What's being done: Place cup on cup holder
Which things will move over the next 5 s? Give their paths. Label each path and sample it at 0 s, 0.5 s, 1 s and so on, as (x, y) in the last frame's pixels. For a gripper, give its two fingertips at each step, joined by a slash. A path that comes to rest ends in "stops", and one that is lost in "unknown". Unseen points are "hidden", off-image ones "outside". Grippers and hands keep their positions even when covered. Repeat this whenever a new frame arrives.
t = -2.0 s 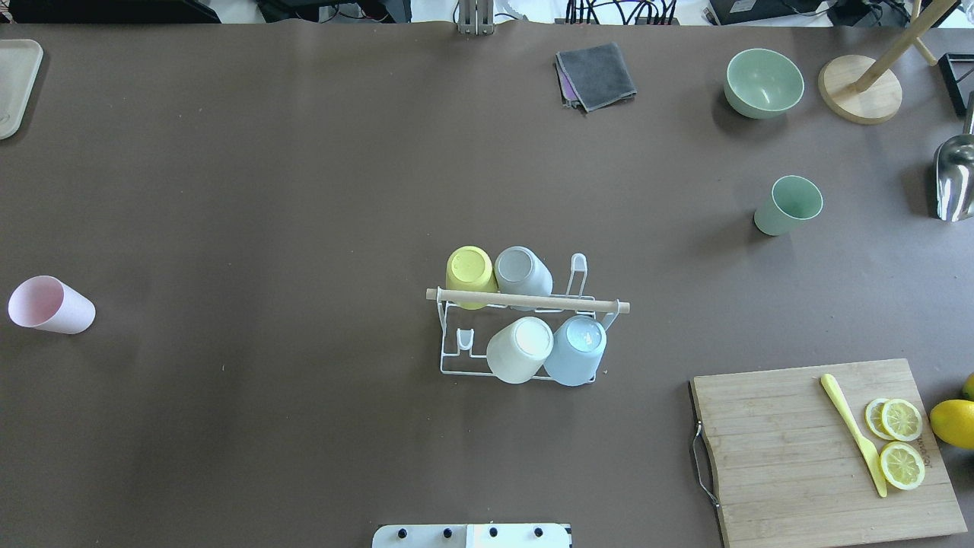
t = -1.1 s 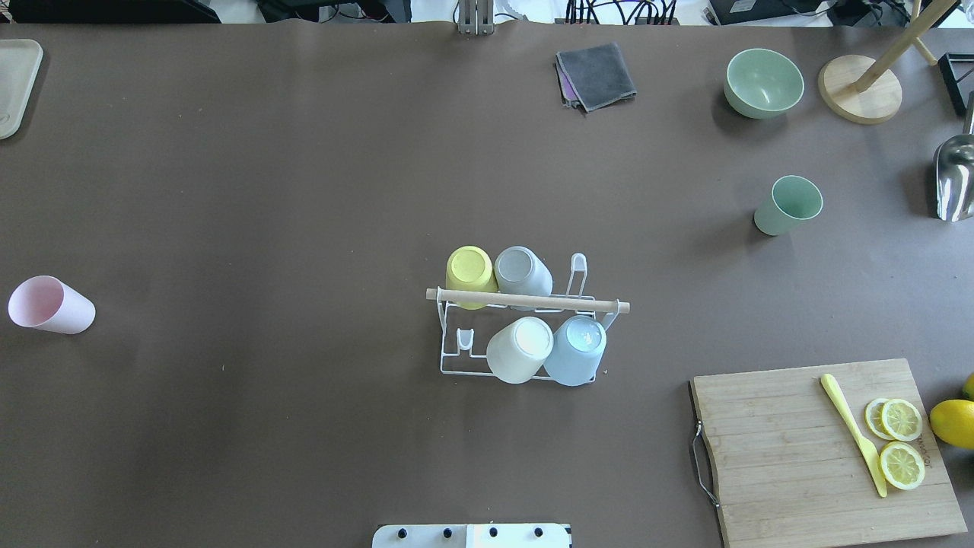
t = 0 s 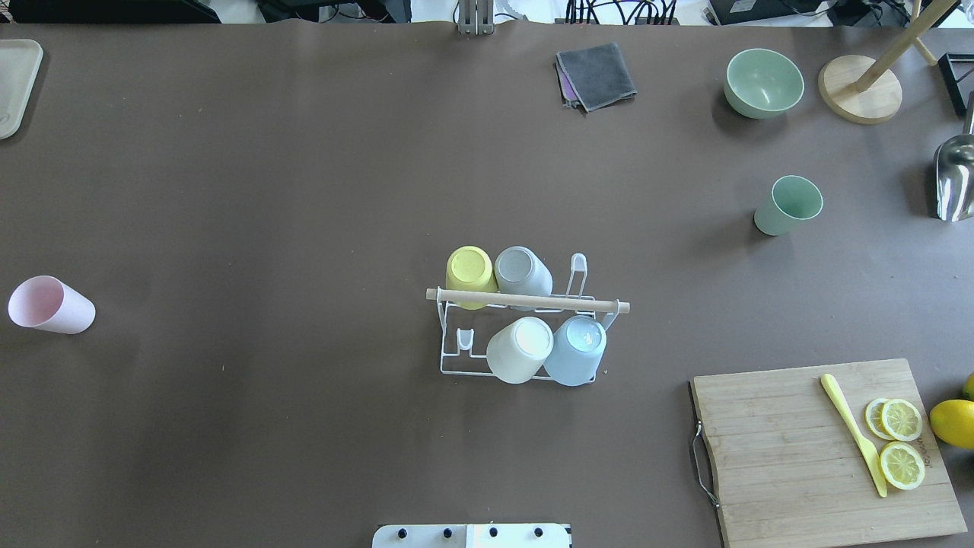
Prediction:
robot's left gripper: outside outside outside outside outside outside/(23, 199) (19, 174)/(47, 232) (59, 208)/(61, 267) (83, 231)/(70, 288) (87, 249)/(72, 304) (76, 257)/(67, 313)
robot's right gripper: outside outside outside outside outside outside outside outside (919, 166)/(967, 142) (848, 147)/(897, 122) (799, 158)/(846, 129)

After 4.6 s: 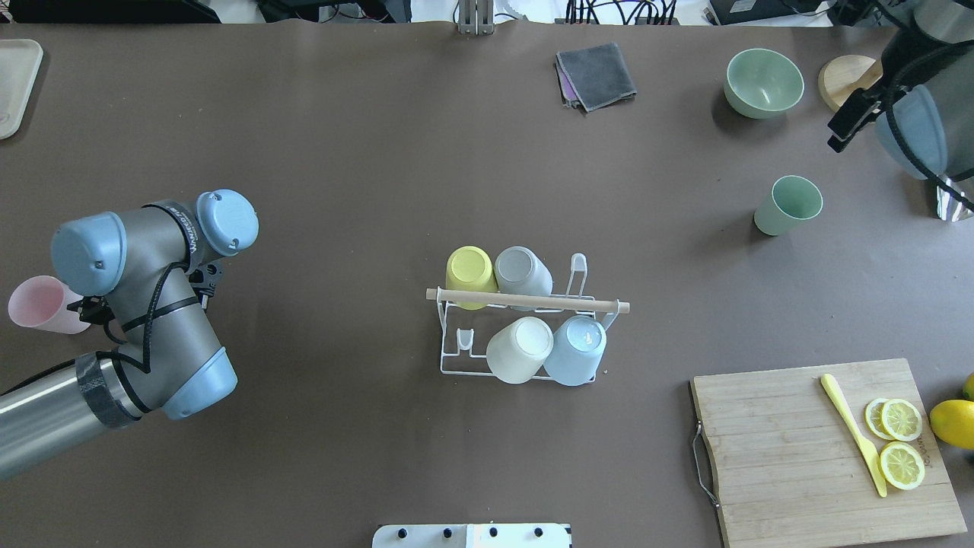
pink cup: (52, 306) (49, 305) (45, 304) (36, 303) (30, 304) hidden hidden hidden hidden (43, 192) (69, 168)
robot's left gripper: (86, 251)/(72, 306) (74, 258)/(65, 314) (69, 265)/(62, 320) (57, 272)/(49, 327) (44, 278)/(36, 332) (31, 285)/(22, 339) (12, 285)/(5, 336) outside outside (32, 173)/(39, 217) (67, 142)/(74, 190)
robot's right gripper: (835, 148)/(884, 122) (790, 157)/(837, 128) (775, 156)/(816, 126) (753, 159)/(788, 129) (747, 186)/(781, 152) (745, 204)/(772, 164) (751, 213)/(770, 171) (750, 219)/(766, 177) (752, 228)/(765, 184) (765, 232)/(775, 189) (771, 233)/(779, 190)

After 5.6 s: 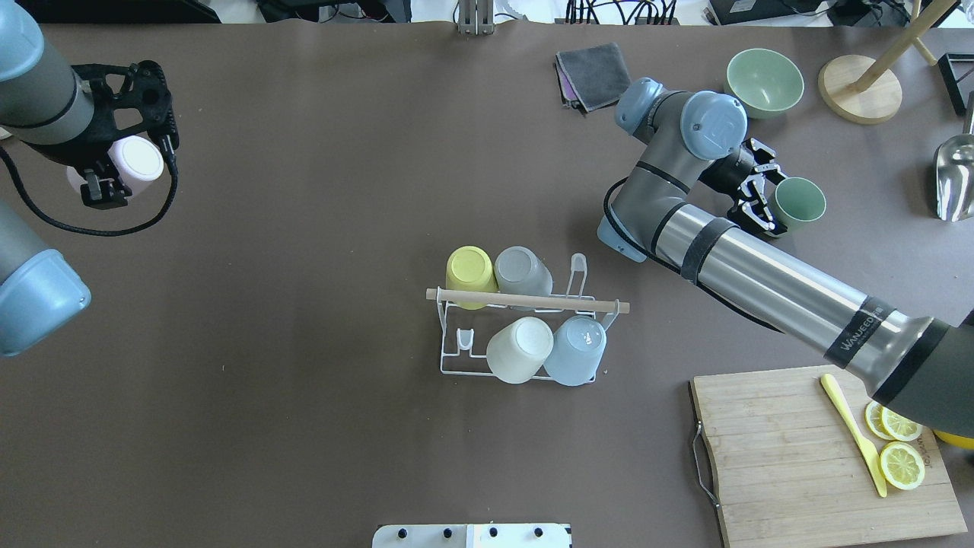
pink cup: (119, 167) (173, 172) (227, 176) (289, 217) (353, 286) (410, 325) (457, 314) (467, 327) (463, 329) (459, 335) (458, 347)
mint green cup: (793, 205) (793, 205) (793, 205) (795, 201) (797, 183) (797, 167) hidden (664, 135) (649, 143) (621, 154) (596, 182)
robot's left gripper: (111, 145)/(121, 192) (169, 146)/(179, 191) (223, 151)/(227, 198) (280, 193)/(282, 242) (345, 264)/(343, 317) (402, 313)/(401, 367) (445, 291)/(449, 343) (456, 303)/(460, 355) (452, 303)/(456, 353) (446, 290)/(453, 355) (430, 271)/(439, 342)
robot's right gripper: (781, 231)/(785, 188) (787, 233)/(790, 190) (791, 231)/(793, 191) (795, 225)/(796, 192) (796, 210)/(797, 176) (774, 189)/(780, 153) (709, 162)/(715, 125) (663, 158)/(675, 120) (645, 167)/(658, 129) (612, 179)/(623, 138) (591, 206)/(600, 165)

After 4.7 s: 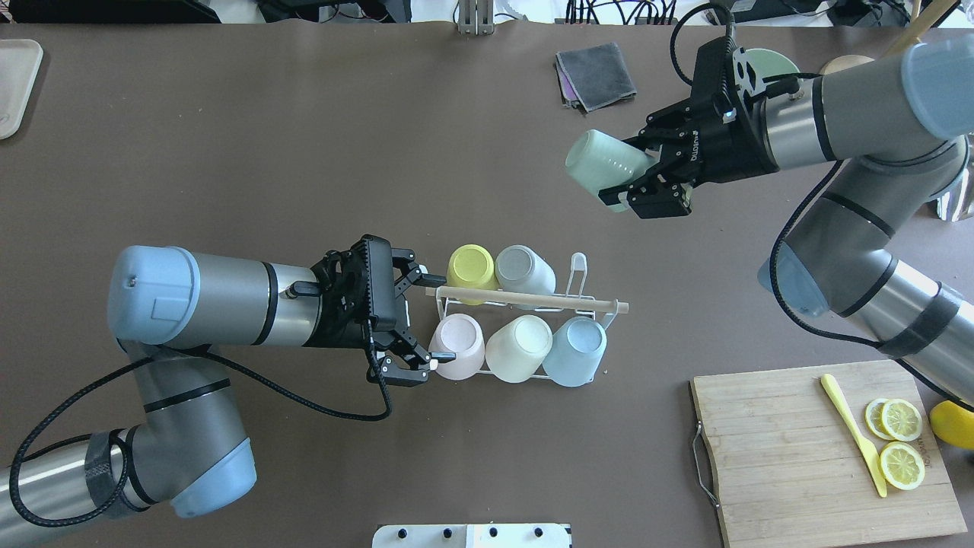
mint green cup: (607, 169) (586, 194) (579, 218) (576, 230) (580, 239) (587, 247) (593, 255) (590, 262) (587, 270) stops
robot's left gripper: (443, 287)/(451, 356) (399, 242)/(411, 313) (330, 197)/(350, 262) (258, 175)/(288, 232) (168, 160)/(209, 211) (148, 162)/(191, 212) (96, 149)/(146, 194) (42, 150)/(103, 182) outside/(10, 153) outside outside
robot's right gripper: (600, 195)/(610, 153) (575, 217)/(585, 176) (563, 245)/(573, 203) (563, 255)/(573, 213) (563, 270)/(572, 228) (566, 273)/(575, 232) (578, 281)/(588, 234) (591, 289)/(601, 232) (628, 284)/(634, 228) (706, 252)/(711, 209) (779, 220)/(795, 197)

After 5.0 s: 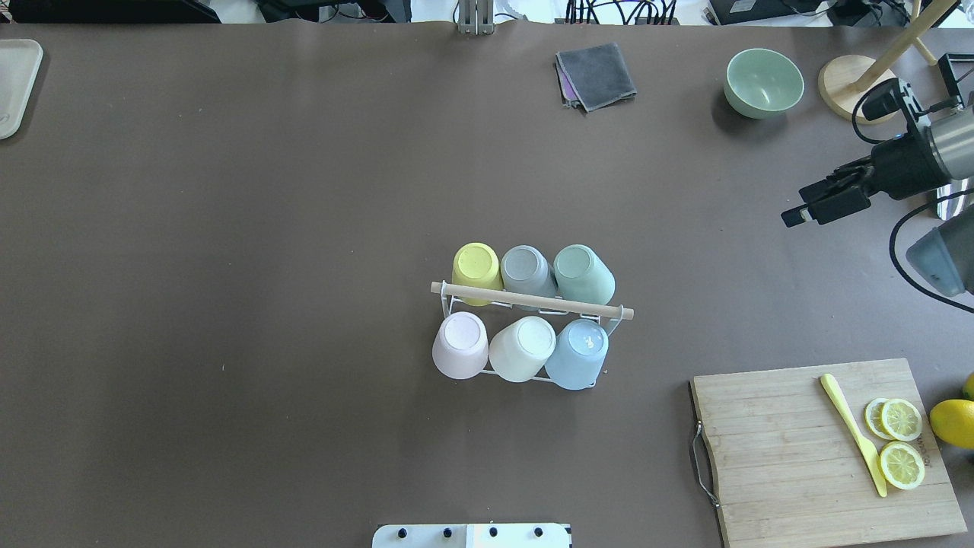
robot's right gripper: (781, 220)/(797, 197) (844, 192)/(878, 183) (947, 217)/outside outside outside outside outside outside outside outside outside

